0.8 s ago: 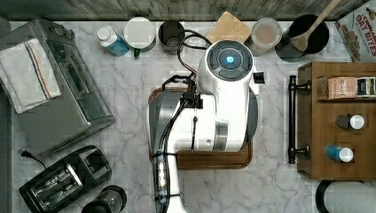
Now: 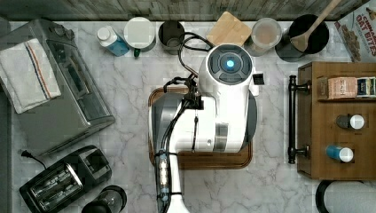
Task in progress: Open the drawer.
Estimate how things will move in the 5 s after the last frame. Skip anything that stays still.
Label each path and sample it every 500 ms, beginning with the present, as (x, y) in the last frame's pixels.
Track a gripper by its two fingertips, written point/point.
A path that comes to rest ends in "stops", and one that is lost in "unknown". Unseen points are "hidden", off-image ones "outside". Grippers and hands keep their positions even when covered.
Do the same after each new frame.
gripper: (222, 107)/(199, 88) (234, 106)/(206, 96) (258, 109)/(230, 106) (296, 116)/(270, 108) (311, 106)/(283, 99) (304, 107)/(276, 105) (304, 111)/(277, 109) (306, 114)/(279, 112) (306, 117)/(279, 114) (299, 119)/(274, 117) (297, 119)/(272, 116)

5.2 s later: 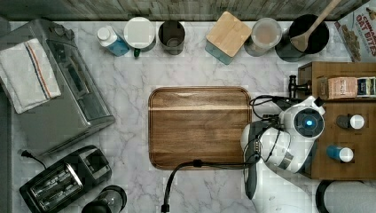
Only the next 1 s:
wooden drawer with black handle: (304, 120) (302, 120) (295, 120)
gripper: (295, 121)/(271, 118) (294, 124)/(270, 122) (288, 126)/(265, 123)

